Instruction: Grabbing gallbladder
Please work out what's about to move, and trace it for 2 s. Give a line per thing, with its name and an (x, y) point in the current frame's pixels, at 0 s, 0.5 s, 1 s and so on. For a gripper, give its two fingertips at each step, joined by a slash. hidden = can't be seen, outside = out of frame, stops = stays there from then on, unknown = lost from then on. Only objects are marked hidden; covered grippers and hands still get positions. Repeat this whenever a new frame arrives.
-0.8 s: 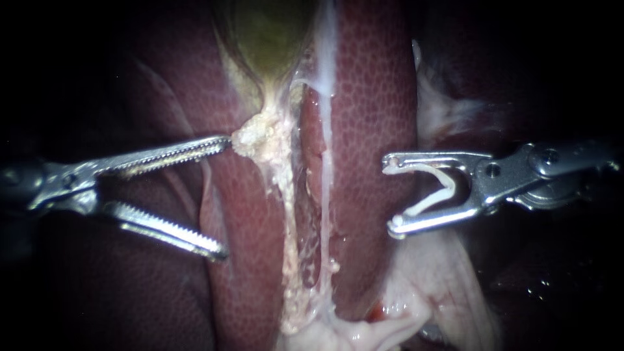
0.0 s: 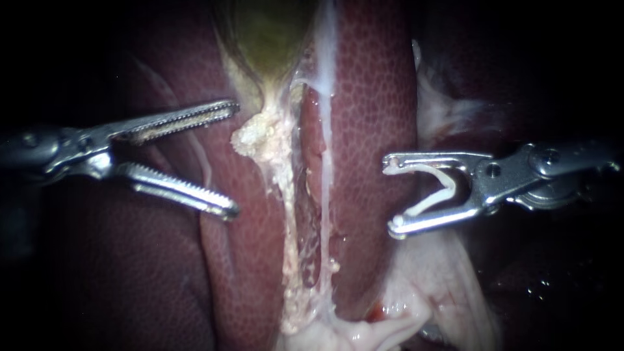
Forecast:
left gripper: (237, 106)/(236, 213) (262, 123)/(277, 182) (273, 136)/(280, 157) (255, 124)/(257, 131) (227, 105)/(228, 112)

